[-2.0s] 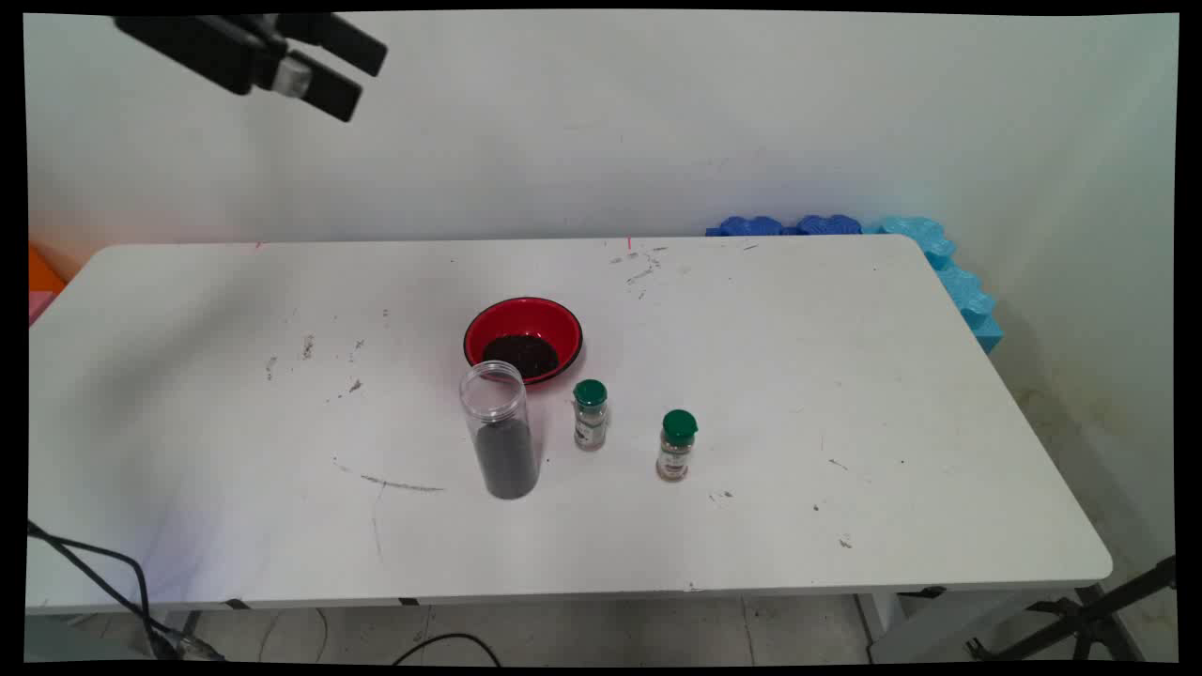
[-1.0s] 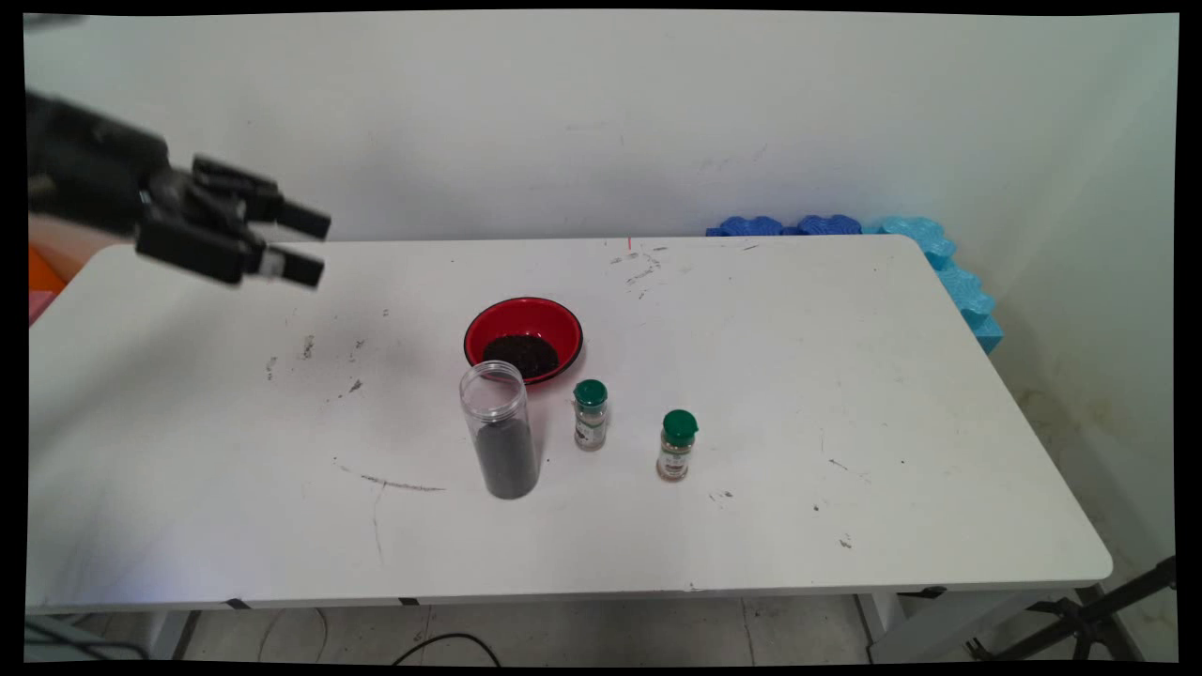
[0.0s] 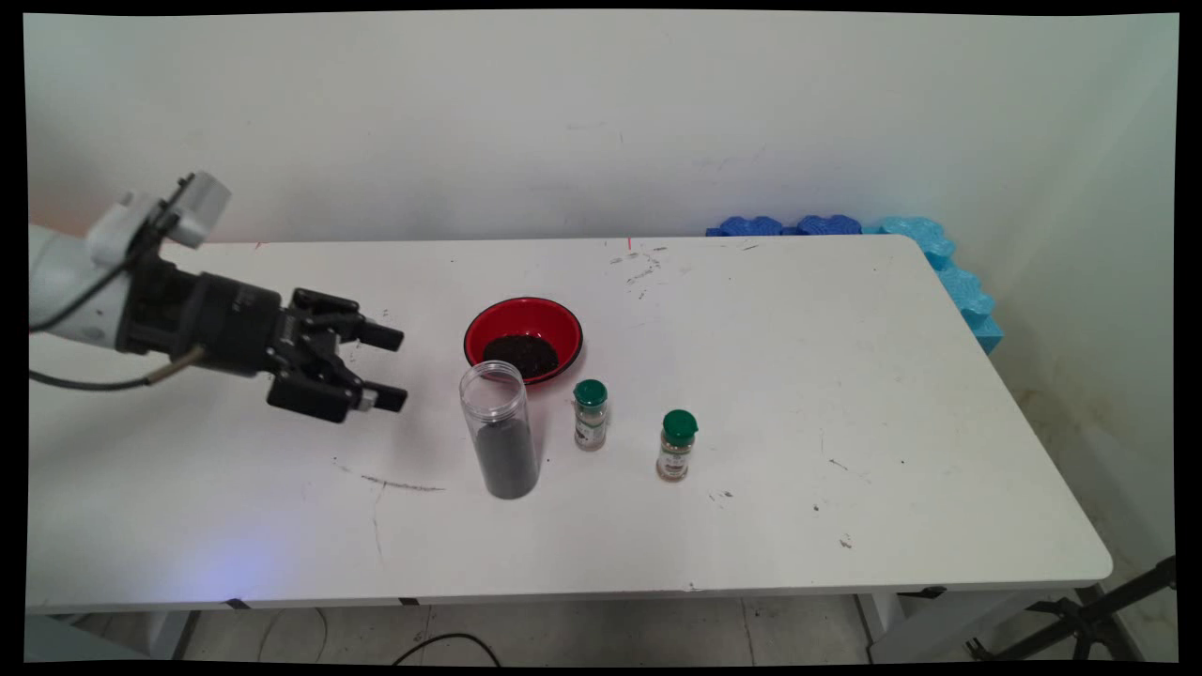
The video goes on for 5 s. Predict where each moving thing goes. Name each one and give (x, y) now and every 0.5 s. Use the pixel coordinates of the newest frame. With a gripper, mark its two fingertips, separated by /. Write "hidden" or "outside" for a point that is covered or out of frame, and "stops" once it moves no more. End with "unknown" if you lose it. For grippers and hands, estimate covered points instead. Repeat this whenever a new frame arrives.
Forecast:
clear plastic jar with black seeds: (500, 430) (500, 430) (500, 430) (500, 430) (502, 428) (502, 425) (477, 409) (452, 376) (456, 330) (474, 311) (480, 318)
black two-finger gripper: (404, 400)/(400, 342) (431, 430)/(429, 366) (468, 452)/(466, 384) (497, 461)/(491, 394) (509, 453)/(503, 392) (519, 444)/(513, 390) (494, 430)/(488, 374) (469, 397)/(465, 353) (475, 347)/(471, 312) (496, 319)/(489, 291) (504, 321)/(493, 301)

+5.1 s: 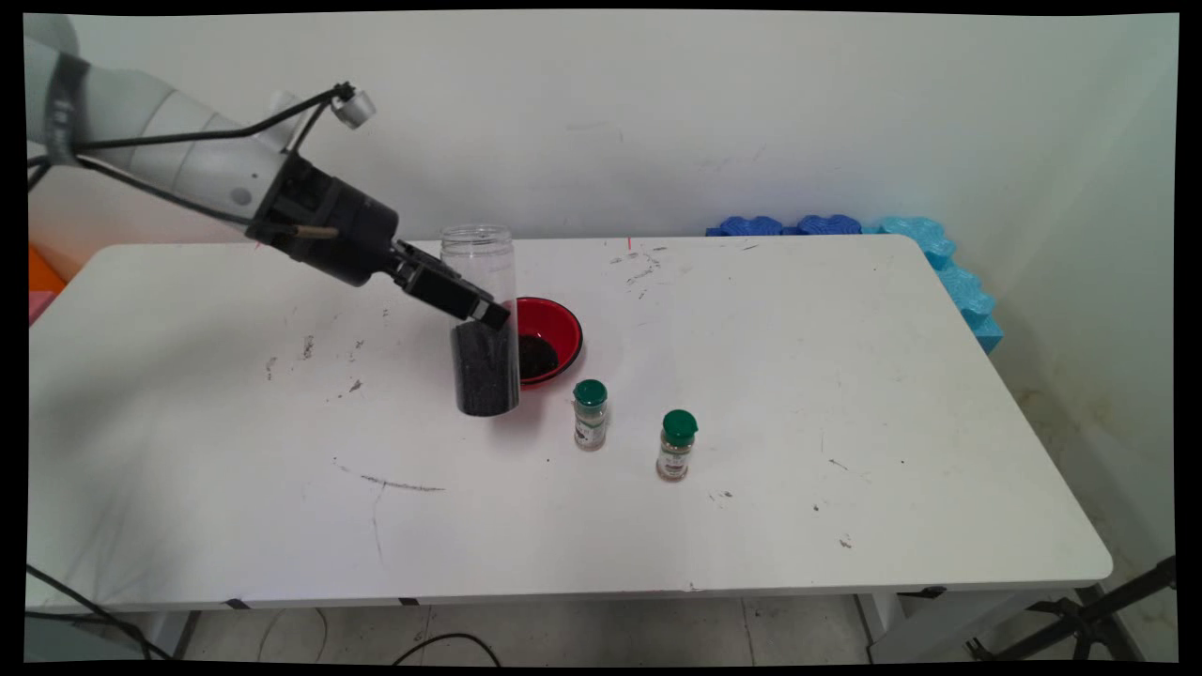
clear plastic jar with black seeds: (481, 319) (497, 333) (504, 334) (511, 336) (520, 342) (529, 349) (545, 344) (559, 322) (566, 309) (570, 298) (578, 285)
black two-finger gripper: (505, 321)/(494, 302) (521, 325)/(505, 320) (530, 322)/(508, 331) (537, 318)/(508, 337) (542, 315)/(505, 346) (548, 312)/(500, 358) (560, 300)/(505, 351) (568, 285)/(519, 341) (571, 274)/(525, 331) (572, 265)/(531, 324) (576, 256)/(541, 316)

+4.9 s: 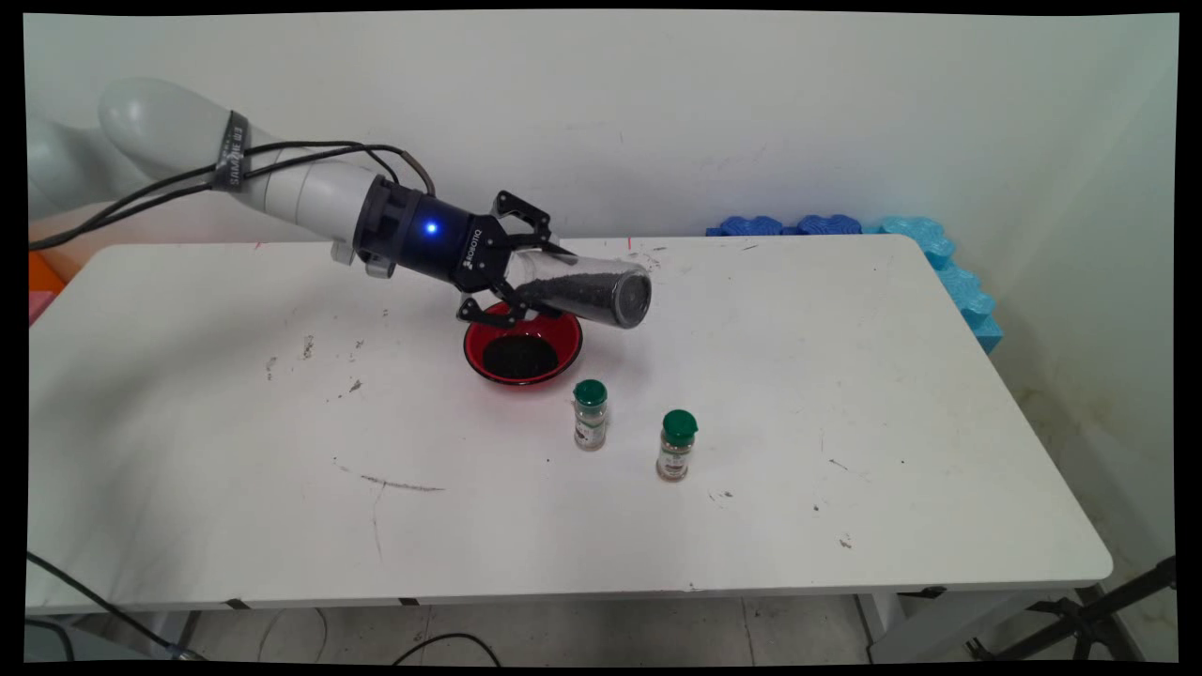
clear plastic jar with black seeds: (577, 287) (582, 278) (586, 270) (589, 267) (591, 266) (582, 279) (574, 288) (571, 278) (571, 247) (568, 211) (553, 186)
black two-finger gripper: (575, 257)/(539, 317) (579, 252)/(548, 311) (582, 248)/(556, 306) (584, 246)/(560, 303) (585, 245)/(563, 301) (582, 248)/(556, 303) (579, 249)/(551, 302) (581, 231)/(554, 281) (585, 210)/(561, 244) (587, 194)/(567, 214) (575, 178)/(560, 180)

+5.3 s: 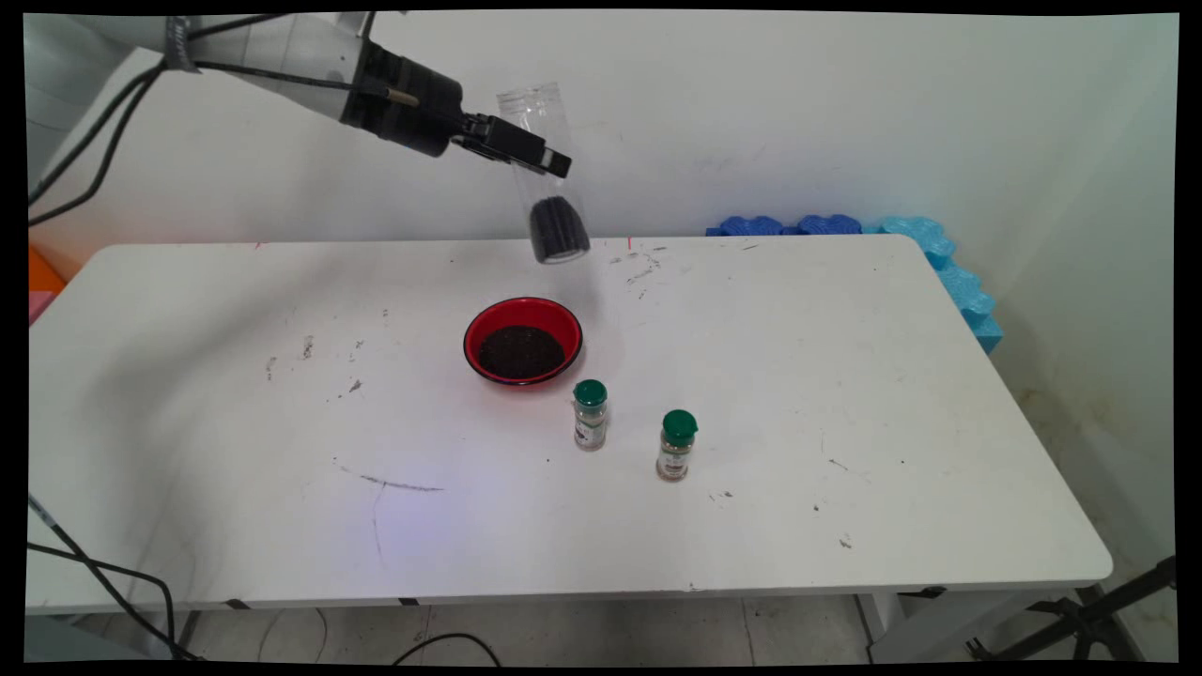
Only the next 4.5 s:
clear plastic jar with black seeds: (545, 173) (525, 155) (515, 137) (512, 128) (512, 137) (516, 209) (520, 303) (527, 377) (538, 421) (548, 437)
black two-finger gripper: (569, 169)/(556, 161) (550, 162)/(537, 140) (540, 150)/(529, 122) (536, 142)/(526, 111) (538, 155)/(529, 120) (538, 231)/(529, 191) (538, 329)/(528, 283) (546, 404)/(536, 348) (559, 444)/(550, 378) (569, 459)/(561, 394)

